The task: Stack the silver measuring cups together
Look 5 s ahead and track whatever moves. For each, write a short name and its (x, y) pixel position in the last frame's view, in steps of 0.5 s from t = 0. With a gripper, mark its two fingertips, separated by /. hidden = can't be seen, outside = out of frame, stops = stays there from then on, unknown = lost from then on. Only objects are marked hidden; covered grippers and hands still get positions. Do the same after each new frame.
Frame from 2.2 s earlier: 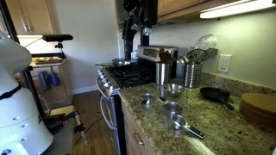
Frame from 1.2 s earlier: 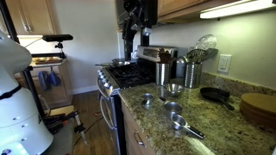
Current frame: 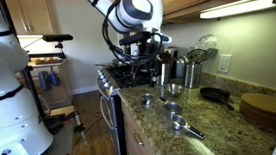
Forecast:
small silver measuring cup: (147, 99) (147, 99) (147, 99) (147, 99) (147, 99) (150, 100) (155, 102) (156, 102) (156, 103) (157, 104) (158, 105)
gripper: (152, 86)/(137, 84) (150, 96)/(136, 93) (152, 96)/(140, 94) (153, 102)/(141, 99) (152, 105)/(143, 103) (149, 106)/(145, 105) (150, 106)/(146, 105) (153, 105)/(149, 104) (152, 107)/(147, 106) (152, 107)/(147, 105) (156, 104)/(151, 103)

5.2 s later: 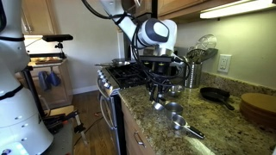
small silver measuring cup: (158, 105) (153, 111) (147, 112) stops
gripper: (157, 102)/(152, 101) (161, 97)/(155, 96) (162, 97)/(153, 95) (165, 97)/(148, 93) (164, 100)/(148, 95) (160, 102)/(150, 97) (155, 104)/(153, 100) (156, 108)/(160, 106) (152, 109)/(161, 108) (146, 111)/(158, 113) (147, 115)/(155, 116)

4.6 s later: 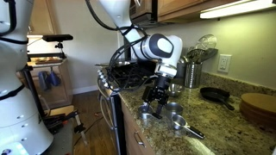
small silver measuring cup: (147, 112) (146, 112) (146, 112) (146, 112) (146, 112) (145, 112) (144, 112) (144, 111) (146, 109) (151, 107) (159, 106)
gripper: (146, 112)/(158, 113) (147, 115)/(155, 116) (144, 113)/(157, 115) (144, 113)/(157, 114) (144, 113)/(158, 114) (144, 117)/(153, 118) (144, 121)/(147, 121) (144, 122)/(145, 122) (148, 120)/(149, 120) (153, 117)/(154, 117) (166, 111)/(167, 111)

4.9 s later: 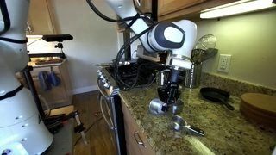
small silver measuring cup: (158, 107) (166, 100) (172, 98) (178, 97) (177, 95) (176, 97) (177, 102) (176, 104) stops
gripper: (164, 112)/(165, 112) (174, 104)/(176, 104) (180, 103)/(181, 103) (187, 103)/(188, 102) (185, 98)/(185, 98) (184, 101)/(185, 101) (184, 104)/(185, 103) (185, 102)/(187, 101) (189, 101)/(193, 100) (188, 105)/(190, 104) (186, 111)/(186, 108)

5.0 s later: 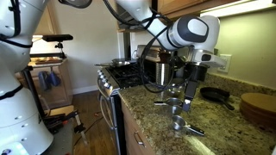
small silver measuring cup: (183, 125) (183, 125) (183, 125) (183, 125) (183, 125) (183, 125) (183, 125) (183, 125) (189, 127) (190, 127) (192, 128)
gripper: (186, 111)/(186, 108) (178, 114)/(179, 110) (179, 118)/(180, 112) (180, 118)/(181, 112) (177, 122)/(178, 116) (176, 124)/(178, 117) (176, 124)/(177, 117) (174, 125)/(176, 121) (174, 125)/(175, 124) (176, 128)/(177, 123) (178, 129)/(180, 122)

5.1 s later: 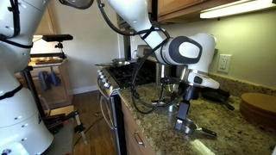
small silver measuring cup: (193, 128) (193, 128) (193, 128) (193, 128) (193, 125) (194, 120) (192, 112) (185, 103) (178, 99) (176, 99) (175, 101)
gripper: (178, 129)/(181, 122) (181, 126)/(183, 119) (184, 125)/(186, 117) (185, 131)/(186, 124) (186, 133)/(187, 127) (187, 131)/(188, 126) (186, 115)/(187, 111) (179, 106)/(180, 102) (173, 101)/(173, 98) (169, 100)/(169, 97) (170, 103)/(169, 99)

